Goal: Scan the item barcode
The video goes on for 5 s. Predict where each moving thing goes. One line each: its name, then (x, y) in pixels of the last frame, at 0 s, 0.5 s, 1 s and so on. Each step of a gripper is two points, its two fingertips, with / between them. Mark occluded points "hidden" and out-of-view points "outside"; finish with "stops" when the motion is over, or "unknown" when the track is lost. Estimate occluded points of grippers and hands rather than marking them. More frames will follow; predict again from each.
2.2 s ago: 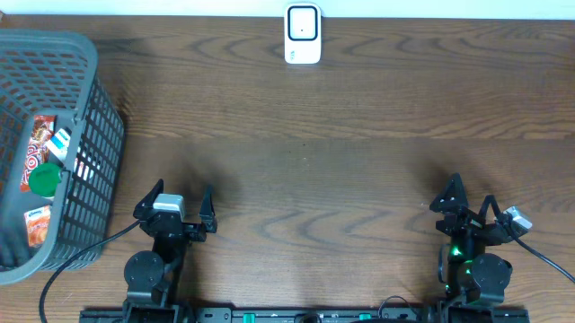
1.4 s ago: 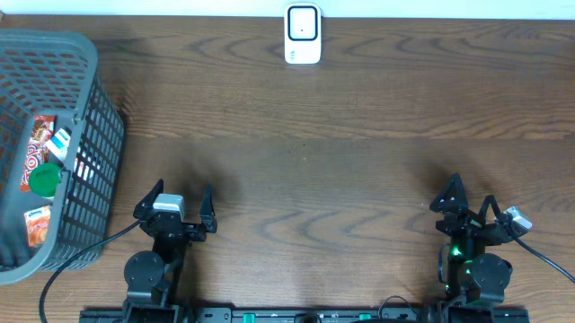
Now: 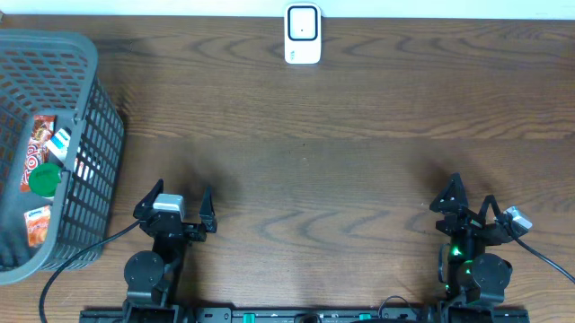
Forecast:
robot's left gripper: (163, 182)/(206, 186) (183, 183)/(225, 195) (165, 132)/(214, 141) (84, 93)/(133, 73) outside/(2, 124) (20, 192)/(39, 152) (30, 199)/(48, 159) (37, 201)/(55, 162) (45, 194)/(63, 157) (46, 196)/(64, 158) (31, 206)/(47, 166)

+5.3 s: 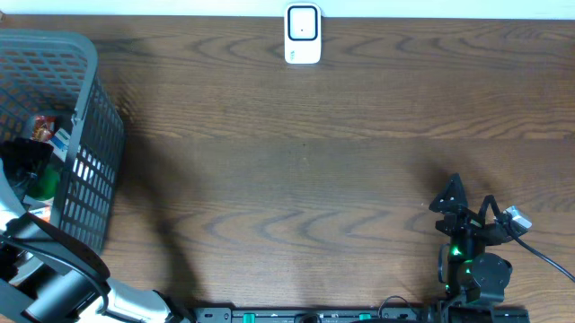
white jar with green lid: (46, 183) (46, 183) (45, 182) (44, 164) (88, 95) (239, 110) (275, 139) (274, 151) (273, 153) stops
robot's left gripper: (32, 203)/(48, 163) (35, 204)/(51, 166) (47, 203)/(58, 178) (19, 176)/(29, 145) (84, 103)/(98, 74) (224, 109)/(254, 100) (261, 134)/(287, 132) (263, 158)/(281, 139) (240, 155)/(273, 133) (31, 109)/(68, 56) (23, 173)/(48, 129)

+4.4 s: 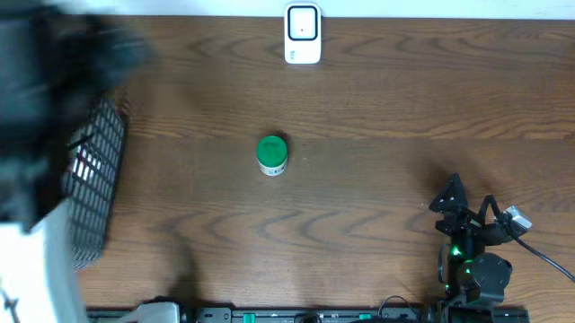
white and blue Panadol box: (69, 154) (69, 154) (69, 154) (69, 154) (69, 155) (70, 157) (70, 157) (70, 157) (70, 157) (65, 155) (41, 144)
robot's left gripper: (72, 82)/(114, 35) (17, 171)/(40, 125) (47, 176)/(74, 141) (73, 170)/(100, 140) (78, 165)/(95, 147) (63, 166)/(80, 147) (8, 152)/(41, 111) (56, 181)/(84, 149) (69, 175)/(90, 151) (78, 172)/(89, 159) (31, 149)/(44, 131)

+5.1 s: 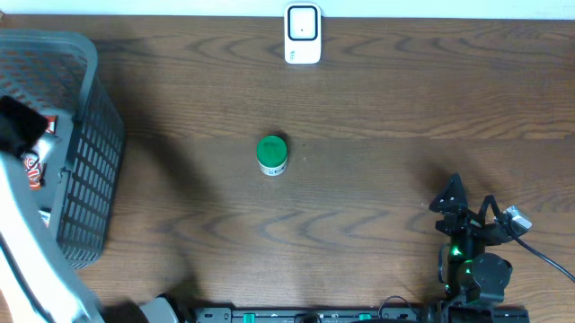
white and blue Panadol box: (36, 142) (160, 144) (308, 154) (325, 170) (326, 176) stops
robot's left gripper: (14, 144)/(28, 124) (117, 129)/(140, 117) (287, 149)/(308, 162) (329, 167)/(343, 183) (294, 155)/(316, 183) (142, 91)/(211, 99) outside (10, 222)/(29, 174) (6, 248)/(27, 202) (25, 249)/(46, 208) (34, 249)/(55, 210)

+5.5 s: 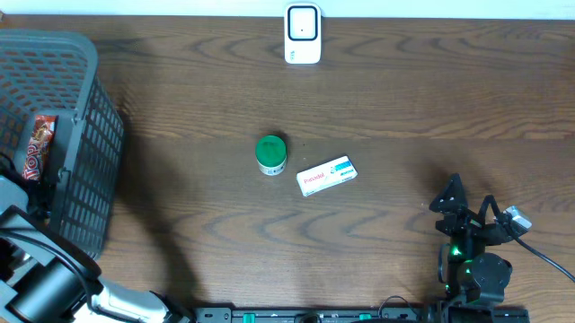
small orange and white packet: hidden hidden hidden (112, 211) (206, 217) (300, 222) (300, 238) (293, 244) (291, 245) (289, 247) (285, 246)
robot's left gripper: (34, 243)/(52, 203) (43, 233)/(55, 202) (46, 228)/(56, 199) (22, 147)/(34, 116) (237, 134)/(265, 140) (321, 197)/(339, 220) (302, 228)/(315, 253) (285, 218)/(302, 253) (312, 215)/(317, 222) (313, 241)/(314, 242) (296, 261)/(298, 262)

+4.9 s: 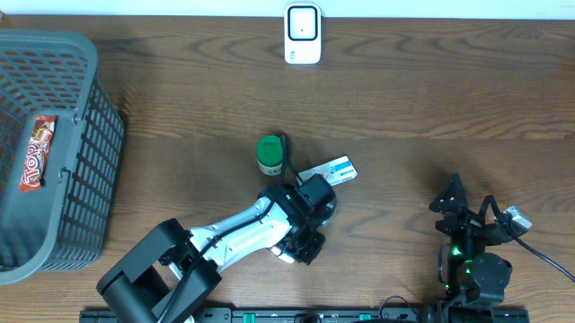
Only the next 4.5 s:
small orange and white packet: (287, 249) (274, 238) (261, 227) hidden hidden hidden (239, 210) stops
robot's left gripper: (307, 255)/(308, 256) (288, 248)/(293, 250) (274, 234)/(280, 236) (259, 235)/(261, 236) (246, 232)/(248, 232) (232, 227)/(236, 227) (155, 164)/(201, 144) outside/(26, 105) outside/(20, 128) (5, 165)/(43, 145)

